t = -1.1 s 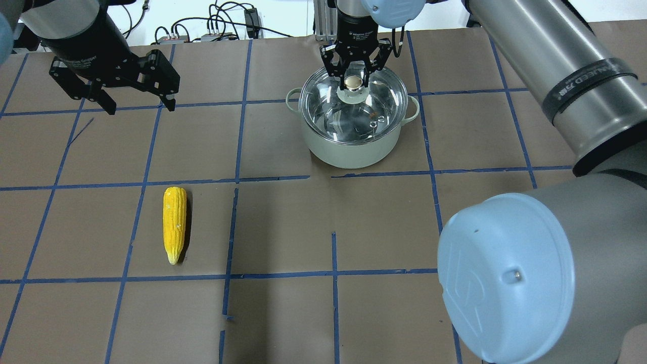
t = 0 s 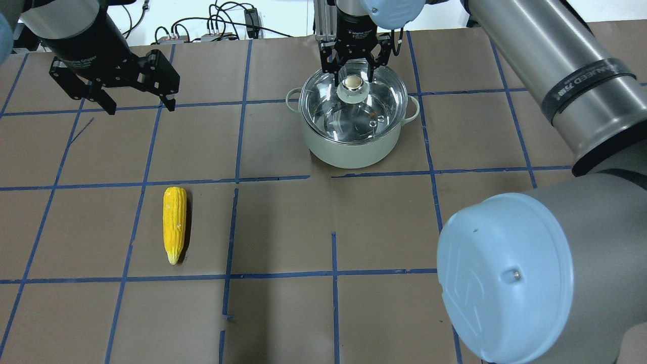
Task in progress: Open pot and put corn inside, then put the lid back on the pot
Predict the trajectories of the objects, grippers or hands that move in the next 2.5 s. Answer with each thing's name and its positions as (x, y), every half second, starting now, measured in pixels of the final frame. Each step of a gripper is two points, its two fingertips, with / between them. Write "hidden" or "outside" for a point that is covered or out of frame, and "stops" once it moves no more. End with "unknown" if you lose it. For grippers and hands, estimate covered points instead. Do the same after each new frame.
robot's right gripper: (336, 85)/(367, 82) (335, 84)/(366, 81) (330, 86)/(360, 83) (333, 82)/(364, 78) (343, 74)/(376, 69) (378, 79)/(414, 72)

